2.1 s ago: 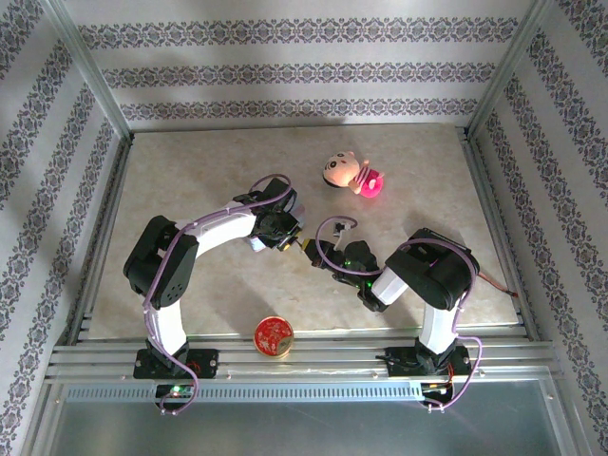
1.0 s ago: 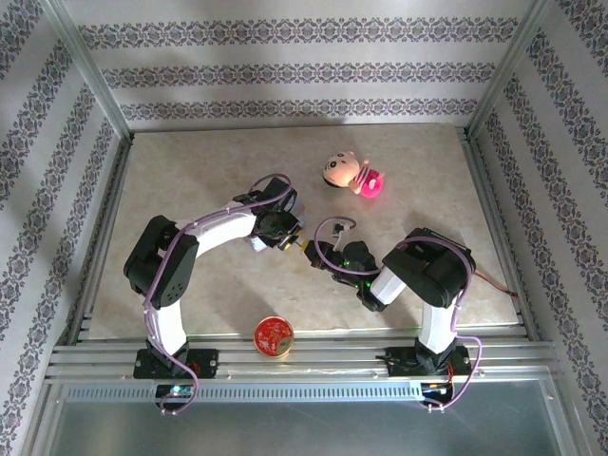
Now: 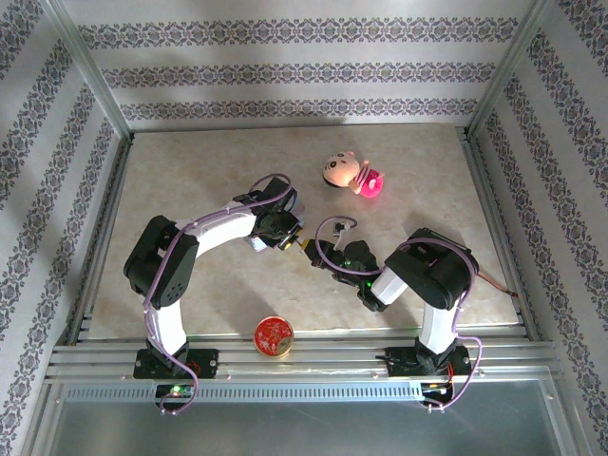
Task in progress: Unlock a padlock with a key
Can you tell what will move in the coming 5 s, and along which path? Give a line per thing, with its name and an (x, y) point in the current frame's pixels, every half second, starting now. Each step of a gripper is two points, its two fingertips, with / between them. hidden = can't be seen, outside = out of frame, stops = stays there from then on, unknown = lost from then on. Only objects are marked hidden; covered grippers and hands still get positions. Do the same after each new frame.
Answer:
robot's right gripper: (304, 241)/(304, 241) (304, 241)/(304, 241) (304, 242)/(304, 242) (304, 240)/(304, 240) (304, 241)/(304, 241) (303, 238)/(303, 238) (299, 238)/(299, 238) (297, 240)/(297, 240) (299, 231)/(299, 231) (296, 229)/(296, 229) (292, 242)/(292, 242)

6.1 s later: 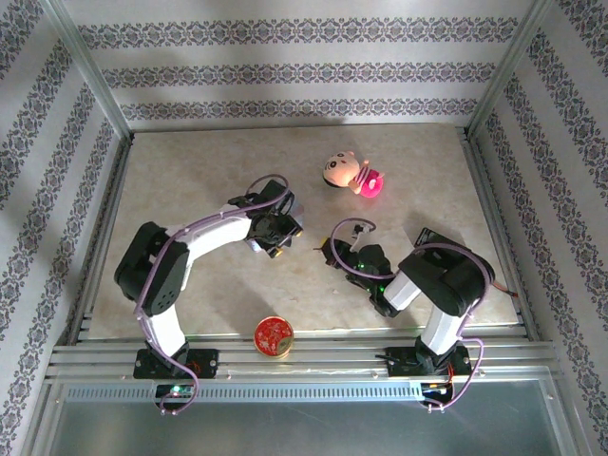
small metal key: (318, 249) (315, 226) (316, 214) (321, 210) (322, 211) (323, 211) (321, 213) (317, 215) (313, 218) (309, 219) (314, 219)
robot's left gripper: (285, 248)/(299, 235) (289, 220)/(299, 213) (310, 201)/(316, 198) (315, 204)/(319, 200) (317, 205)/(320, 202) (320, 202)/(320, 202) (314, 194)/(314, 194) (314, 205)/(314, 205) stops
robot's right gripper: (322, 239)/(322, 239) (319, 212)/(319, 212) (320, 203)/(320, 203) (325, 200)/(325, 200) (326, 199)/(326, 199) (326, 200)/(326, 200) (330, 203)/(332, 205) (328, 221)/(331, 220) (313, 221)/(315, 219) (309, 222)/(310, 221) (313, 224)/(314, 223)

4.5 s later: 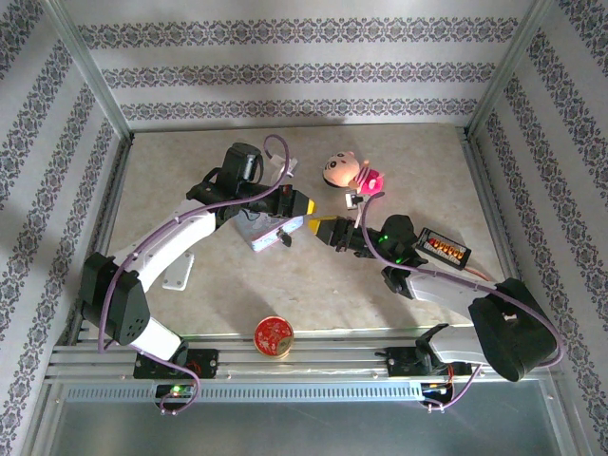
small metal key: (309, 219) (314, 219) (317, 216) (319, 214) (329, 220) (346, 238) (354, 248) (352, 248) (348, 246) (339, 245) (319, 246)
robot's left gripper: (316, 210)/(316, 210) (318, 207)/(318, 207) (318, 207)/(318, 207) (318, 206)/(319, 206) (282, 218)/(305, 209) (279, 233)/(305, 225) (275, 242)/(293, 235) (280, 242)/(300, 233) (273, 239)/(288, 234) (281, 239)/(288, 236) (287, 241)/(294, 237)
robot's right gripper: (309, 223)/(310, 221) (313, 224)/(314, 223) (314, 223)/(315, 222) (317, 221)/(317, 221) (328, 227)/(328, 227) (350, 247)/(350, 247) (354, 255)/(354, 255) (352, 253)/(352, 253) (349, 251)/(349, 251) (341, 253)/(341, 253) (314, 255)/(314, 255)

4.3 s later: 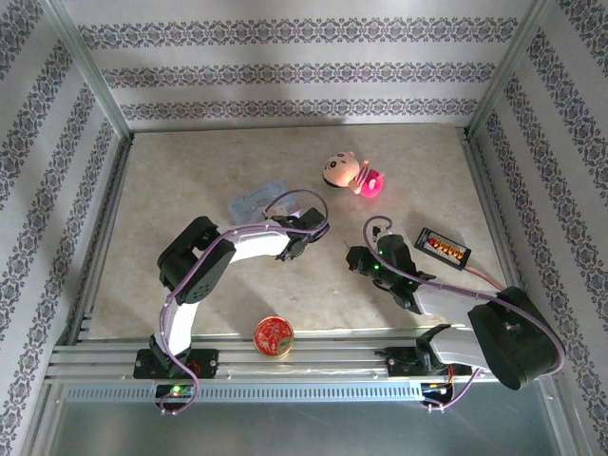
small metal key: (347, 245) (327, 246) (307, 247) (302, 246) (301, 245) (301, 244) stops
robot's left gripper: (277, 240)/(288, 236) (284, 240)/(291, 237) (290, 244)/(296, 239) (290, 242)/(296, 237) (293, 236)/(298, 231) stops
robot's right gripper: (347, 251)/(347, 251) (321, 259)/(321, 259) (304, 253)/(304, 253) (303, 253)/(303, 253) (303, 252)/(303, 252) (303, 250)/(303, 250) (303, 249)/(303, 249) stops

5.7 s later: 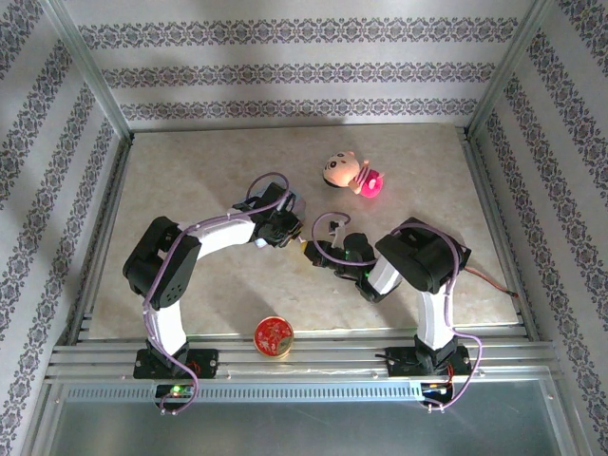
light blue and pink box: (271, 213) (273, 212) (275, 211) (275, 210) (276, 208) (278, 206) (279, 204) stops
small black padlock: (294, 234) (295, 234) (296, 233) (296, 231) (297, 229) (299, 227) (299, 226) (299, 225) (303, 221) (307, 221) (306, 227)
small metal key: (301, 239) (302, 238) (302, 237) (301, 234) (303, 233) (304, 230) (304, 228) (303, 227) (308, 226) (313, 229) (312, 236)
robot's left gripper: (296, 235)/(301, 230) (300, 236)/(304, 230) (300, 236)/(305, 230) (300, 233)/(304, 227) (301, 231)/(306, 225) (303, 226)/(308, 221) (306, 225)/(310, 220) (309, 229)/(315, 221) (306, 245)/(322, 219) (282, 219)/(302, 197) (243, 206)/(271, 190)
robot's right gripper: (303, 244)/(303, 244) (303, 241)/(303, 241) (303, 239)/(303, 239) (301, 237)/(301, 237) (302, 234)/(302, 234) (305, 229)/(305, 229) (307, 227)/(307, 227) (305, 224)/(305, 224) (312, 226)/(312, 226) (316, 226)/(314, 235) (308, 220)/(313, 228)

